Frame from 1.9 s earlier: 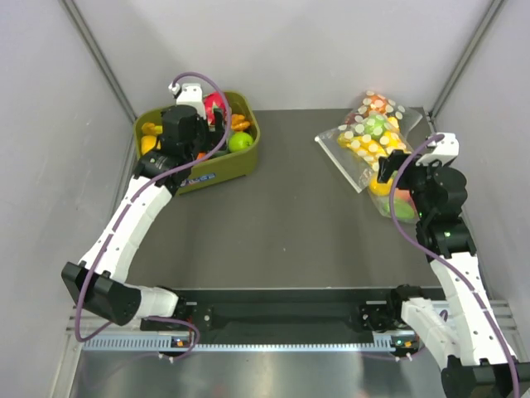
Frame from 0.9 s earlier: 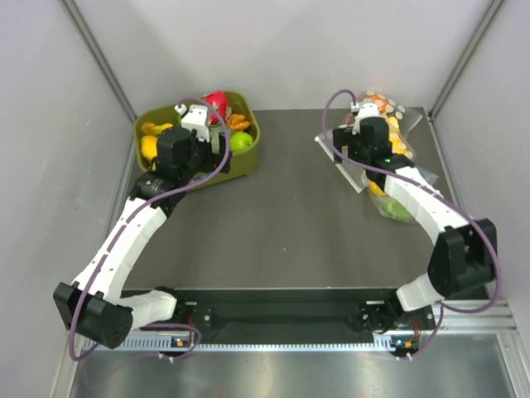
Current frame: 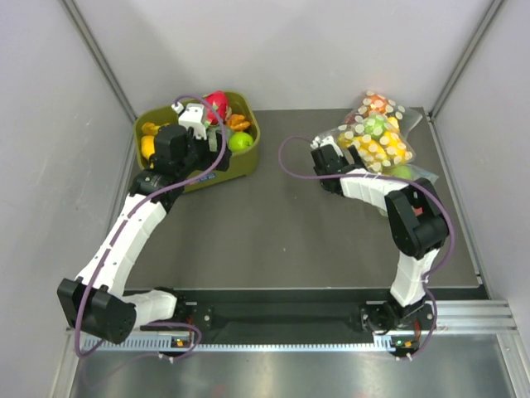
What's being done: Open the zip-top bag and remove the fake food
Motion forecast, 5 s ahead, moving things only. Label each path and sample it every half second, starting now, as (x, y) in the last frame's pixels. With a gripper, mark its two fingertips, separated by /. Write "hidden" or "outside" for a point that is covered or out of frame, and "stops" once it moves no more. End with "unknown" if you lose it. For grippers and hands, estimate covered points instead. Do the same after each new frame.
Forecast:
polka-dot zip-top bag with bananas: (364, 150) (366, 149) (327, 152) (312, 189) (304, 203) (305, 207) (301, 214) (298, 221) stops
yellow banana bunch: (364, 148) (365, 148) (326, 161) (318, 195) (308, 210) (307, 214) (304, 221) (301, 229) stops
green fake fruit: (374, 127) (374, 127) hidden (297, 207) hidden hidden hidden (271, 234) (270, 239) (272, 237) (268, 230)
robot's left gripper: (201, 148)/(230, 152) (200, 149)/(229, 153) (196, 148)/(225, 151) (217, 151)/(242, 163) (256, 178)/(275, 202) (261, 191)/(282, 211) (277, 207)/(277, 207) (284, 209)/(285, 209) (283, 218)/(283, 220) (268, 199)/(277, 220) (254, 194)/(268, 214)
robot's right gripper: (341, 182)/(364, 169) (358, 174)/(360, 173) (351, 146)/(351, 146) (327, 156)/(327, 156) (308, 185)/(308, 185) (306, 188)/(306, 188) (305, 193)/(320, 181) (307, 200)/(319, 176) (286, 217)/(294, 194) (291, 203)/(291, 203) (292, 202)/(292, 202)

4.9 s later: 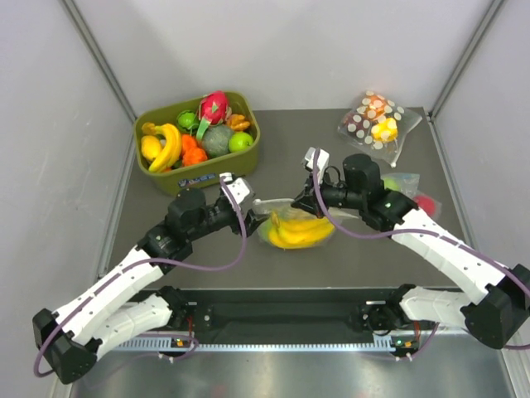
polka-dot zip-top bag with bananas: (298, 223) (295, 224) (294, 227) (295, 229) (295, 230) (295, 230) (295, 229) (290, 226) (276, 213) (265, 204) (272, 213)
yellow banana bunch: (300, 232) (295, 234) (296, 236) (298, 236) (297, 236) (297, 236) (297, 236) (294, 235) (278, 224) (263, 217) (270, 225)
green fake fruit: (269, 231) (263, 230) (262, 232) (263, 234) (263, 235) (263, 235) (263, 234) (259, 233) (248, 218) (240, 209) (246, 216)
robot's left gripper: (255, 194)/(269, 215) (264, 194)/(272, 208) (274, 214)/(274, 214) (279, 218)/(279, 218) (279, 219)/(279, 219) (279, 219)/(279, 219) (279, 219)/(279, 219) (273, 211)/(273, 211) (252, 189)/(252, 189) (228, 176)/(228, 176) (243, 195)/(243, 195)
robot's right gripper: (291, 203)/(291, 203) (292, 202)/(292, 202) (290, 204)/(296, 190) (275, 211)/(276, 199) (269, 209)/(271, 200) (268, 210)/(269, 205) (267, 208)/(267, 208) (270, 201)/(271, 200) (293, 197)/(294, 196) (307, 198)/(307, 197) (306, 200)/(317, 184)

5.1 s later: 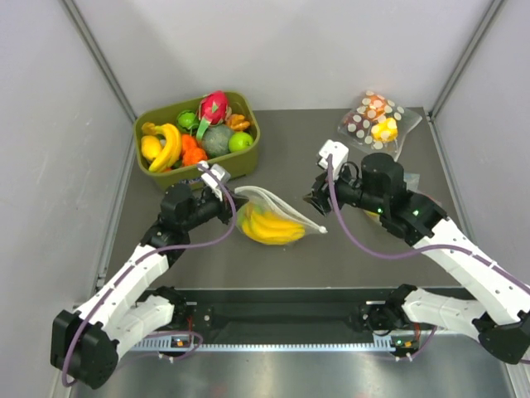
polka-dot zip-top bag with bananas: (274, 216) (280, 221) (280, 221) (280, 221) (280, 221) (280, 221) (280, 221) (281, 221) (288, 213) (311, 190) (311, 195)
yellow banana bunch: (272, 228) (277, 231) (277, 231) (277, 231) (277, 231) (277, 231) (277, 231) (278, 231) (286, 226) (314, 199) (314, 205)
green fake fruit: (248, 218) (248, 221) (248, 221) (248, 221) (248, 221) (248, 221) (248, 221) (249, 221) (258, 217) (302, 183) (301, 186)
robot's left gripper: (248, 198)/(248, 198) (254, 202)/(254, 202) (254, 203)/(254, 203) (254, 202)/(254, 202) (254, 203)/(254, 203) (254, 203)/(254, 203) (254, 203)/(254, 203) (255, 204)/(255, 204) (245, 186)/(258, 199) (258, 183)/(272, 193) (281, 201)/(296, 204)
robot's right gripper: (304, 195)/(316, 179) (289, 202)/(297, 185) (286, 211)/(293, 197) (283, 214)/(289, 200) (296, 197)/(305, 182) (297, 199)/(305, 185) (294, 210)/(301, 196) (285, 215)/(287, 209) (291, 192)/(291, 192) (309, 170)/(309, 170) (308, 177)/(308, 177)

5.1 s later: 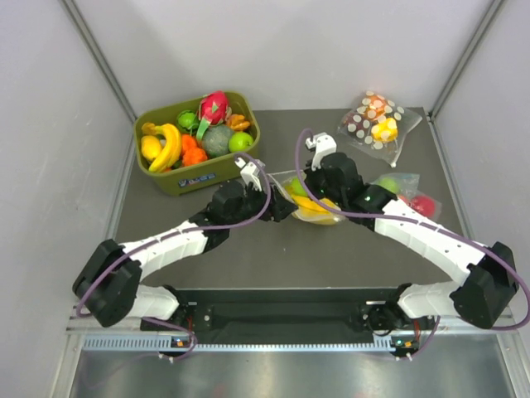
polka-dot zip-top bag with bananas: (311, 197) (308, 205) (301, 205) (298, 204) (301, 202) (304, 205) (303, 208) (302, 210) (301, 214) stops
yellow banana bunch: (314, 206) (306, 209) (298, 211) (296, 211) (299, 210) (301, 213) (301, 214) (300, 215) (299, 217) stops
round yellow fake fruit: hidden hidden (321, 215) (321, 216) (320, 218) (320, 220) (319, 222) (319, 224) (318, 227) (318, 231) (314, 232)
robot's left gripper: (282, 203)/(297, 206) (286, 204)/(286, 204) (265, 211)/(265, 211) (251, 209)/(259, 209) (254, 183)/(269, 187) (289, 185)/(300, 191) (286, 197)/(294, 202) (277, 190)/(292, 201) (271, 183)/(290, 198) (279, 188)/(297, 202) (294, 194)/(295, 195)
robot's right gripper: (305, 181)/(305, 181) (299, 191)/(299, 191) (311, 184)/(311, 184) (310, 185)/(310, 185) (305, 187)/(305, 187) (301, 192)/(301, 192) (302, 194)/(302, 194) (300, 194)/(300, 194) (294, 198)/(294, 198) stops

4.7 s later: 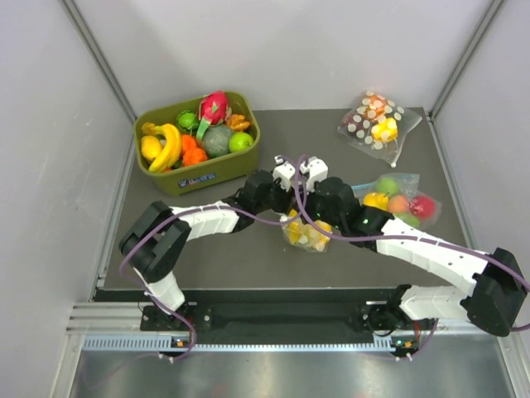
polka-dot zip-top bag with bananas: (305, 218) (298, 216) (296, 220) (299, 225) (302, 228) (303, 229) (304, 231) (303, 231) (303, 232) (307, 231) (307, 228)
yellow banana bunch: (302, 221) (295, 219) (292, 223) (295, 229) (298, 235) (297, 237) (297, 238) (296, 240) (297, 242) (301, 236) (301, 223)
green fake fruit: hidden hidden (305, 209) (304, 214) (303, 219) (303, 221) stops
round yellow fake fruit: (319, 232) (311, 232) (304, 242) (307, 248) (309, 253) (311, 254) (312, 255) (313, 257) (316, 257) (321, 257) (320, 254)
robot's left gripper: (286, 192)/(297, 201) (289, 197)/(291, 198) (285, 200)/(286, 202) (289, 214)/(290, 216) (291, 216)/(293, 218) (290, 218)/(291, 220) (286, 214)/(300, 234) (294, 195)/(306, 213) (296, 206)/(299, 211) (299, 205)/(302, 208) (297, 181)/(300, 184)
robot's right gripper: (292, 204)/(292, 204) (306, 195)/(306, 195) (316, 194)/(316, 194) (316, 197)/(316, 197) (317, 192)/(317, 192) (310, 198)/(310, 198) stops

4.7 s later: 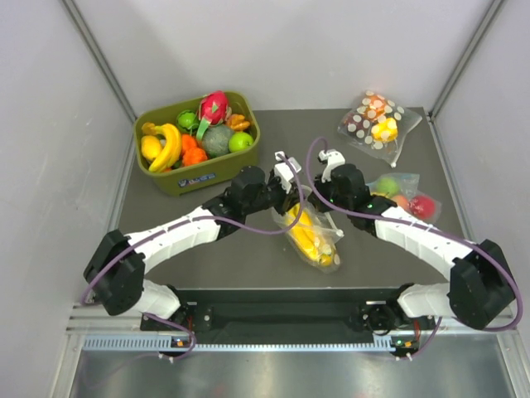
polka-dot zip-top bag with bananas: (310, 230) (305, 226) (300, 223) (296, 219) (292, 216) (288, 212) (285, 213) (289, 213) (292, 214) (292, 209) (292, 206)
yellow banana bunch: (303, 231) (298, 217) (293, 203) (291, 193) (290, 185) (288, 177) (284, 178) (289, 174) (291, 181) stops
green fake fruit: (308, 225) (302, 224) (296, 223) (294, 219) (292, 214) (291, 208) (288, 209) (291, 210) (293, 212) (295, 207) (293, 206)
round yellow fake fruit: (324, 255) (316, 252) (309, 249) (302, 246) (295, 241) (288, 237) (287, 239) (286, 239) (286, 241) (286, 233) (286, 230)
robot's left gripper: (302, 193)/(304, 196) (291, 173)/(294, 176) (284, 163)/(288, 166) (289, 150)/(292, 153) (283, 141)/(286, 144) (274, 136)/(277, 139) (265, 137)/(268, 140) (275, 134)/(279, 136) (280, 143)/(283, 146) (278, 137)/(282, 141) (274, 136)/(279, 138)

